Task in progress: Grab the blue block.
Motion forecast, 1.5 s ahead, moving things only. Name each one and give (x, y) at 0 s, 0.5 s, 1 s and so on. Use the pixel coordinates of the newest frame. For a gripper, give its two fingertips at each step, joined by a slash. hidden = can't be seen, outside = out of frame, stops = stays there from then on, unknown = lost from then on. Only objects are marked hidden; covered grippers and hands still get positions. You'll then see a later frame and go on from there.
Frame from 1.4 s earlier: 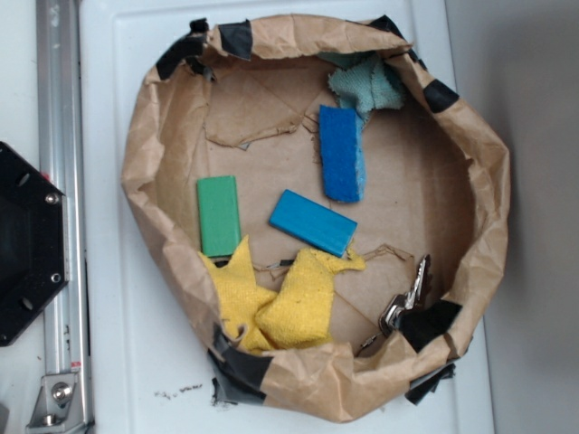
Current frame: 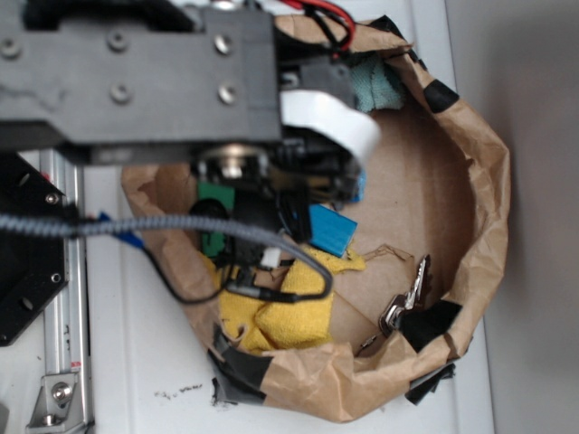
yellow cloth: (276, 299) (277, 300) (277, 301) (288, 303)
robot's right gripper: (296, 118)/(275, 223) (294, 129)/(279, 215) (294, 163)/(281, 242) (343, 203)/(325, 279)

